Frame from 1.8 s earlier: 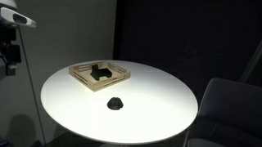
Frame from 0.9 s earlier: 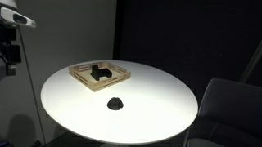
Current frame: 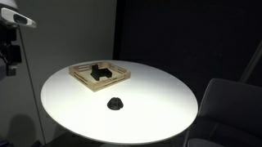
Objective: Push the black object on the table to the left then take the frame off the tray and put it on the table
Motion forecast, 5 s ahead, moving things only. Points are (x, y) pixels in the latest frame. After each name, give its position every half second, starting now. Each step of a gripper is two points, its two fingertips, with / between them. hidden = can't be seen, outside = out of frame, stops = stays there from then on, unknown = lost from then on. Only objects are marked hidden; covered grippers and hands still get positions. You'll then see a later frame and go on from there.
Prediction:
gripper: (10, 75)/outside (33, 71)/(18, 66) (56, 63)/(44, 58) (70, 63)/(60, 56) (78, 64)/(70, 55) (79, 65)/(71, 57) (99, 72)/(90, 64) (109, 85)/(101, 74) (112, 95)/(104, 82) (114, 105)/(106, 91) (114, 109)/(106, 97)

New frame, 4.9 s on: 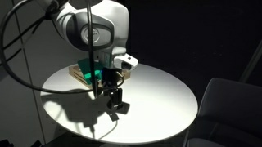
gripper: (113, 109)/(106, 97) (117, 105)/(109, 93) (114, 106)/(106, 95) (107, 108)/(99, 97) (101, 108)/(96, 101) (97, 102)/(97, 102) (96, 102)/(96, 102) (99, 101)/(99, 101) (102, 103)/(102, 103) (103, 107)/(103, 107) (108, 104)/(108, 104)

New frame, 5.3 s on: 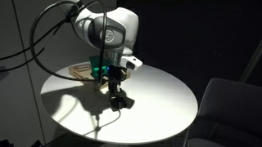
black dome-shaped part: (118, 103) (121, 103) (123, 102) (125, 101) (126, 99) (128, 98) (128, 95) (129, 93) (129, 91) (130, 89) (131, 87)
gripper: (111, 101)/(111, 101) (113, 103)/(113, 103) (117, 106)/(117, 106) (121, 103)/(121, 103) (123, 105)/(123, 105) (126, 101)/(126, 101) (125, 99)/(125, 98) (128, 98)/(128, 98) (128, 92)/(128, 92) (129, 90)/(129, 90) (130, 90)/(130, 90)

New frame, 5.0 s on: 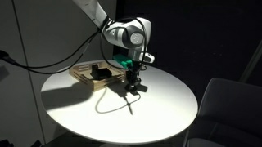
gripper: (130, 90)/(130, 90) (131, 90)/(130, 90) (122, 88)/(122, 88) (107, 83)/(105, 80) (89, 71)/(84, 64) (85, 66)/(79, 59) (90, 67)/(83, 60) (97, 67)/(88, 61) (99, 66)/(90, 61) (100, 67)/(90, 61) (102, 67)/(93, 62)

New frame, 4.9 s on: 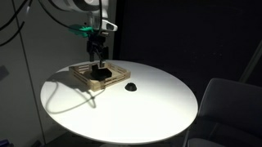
black angular frame: (101, 74) (101, 74) (101, 74) (101, 74) (101, 74) (101, 74) (101, 74) (102, 74) (103, 72) (105, 60) (111, 51)
gripper: (102, 67)/(92, 62) (102, 68)/(90, 63) (102, 69)/(88, 65) (106, 69)/(91, 67) (104, 70)/(90, 69) (104, 74)/(90, 73) (100, 78)/(92, 77) (97, 77)/(95, 77) (97, 75)/(95, 74) (98, 62)/(97, 62) (104, 52)/(103, 52)

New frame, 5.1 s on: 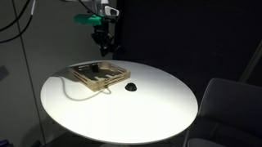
black angular frame: (112, 51) (114, 59) (118, 70) (114, 80) (117, 88) (120, 95) (122, 96) (120, 98) (117, 104) stops
gripper: (105, 52)/(103, 52) (106, 58)/(106, 58) (108, 66)/(108, 66) (105, 76)/(105, 75) (105, 86)/(106, 85) (111, 90)/(111, 89) (112, 91)/(112, 90) (111, 92)/(111, 91) (109, 96)/(109, 92) (109, 95)/(110, 85) (105, 77)/(105, 68)

